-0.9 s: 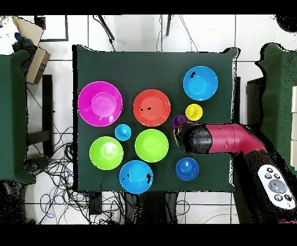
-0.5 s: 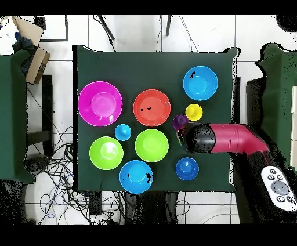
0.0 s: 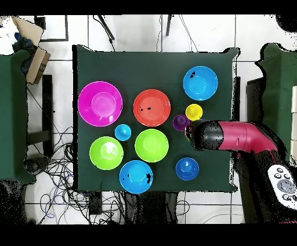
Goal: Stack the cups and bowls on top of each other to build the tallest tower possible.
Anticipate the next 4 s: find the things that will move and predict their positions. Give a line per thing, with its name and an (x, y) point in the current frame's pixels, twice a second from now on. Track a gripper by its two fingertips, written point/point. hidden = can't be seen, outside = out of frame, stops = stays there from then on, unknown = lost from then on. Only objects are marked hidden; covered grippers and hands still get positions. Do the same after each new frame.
gripper: (194, 129)/(203, 127) (196, 127)/(205, 126) (198, 125)/(207, 124) (197, 122)/(207, 120) (192, 119)/(201, 118) (191, 118)/(200, 117) (193, 119)/(202, 117) (195, 123)/(204, 122) (197, 122)/(207, 122)

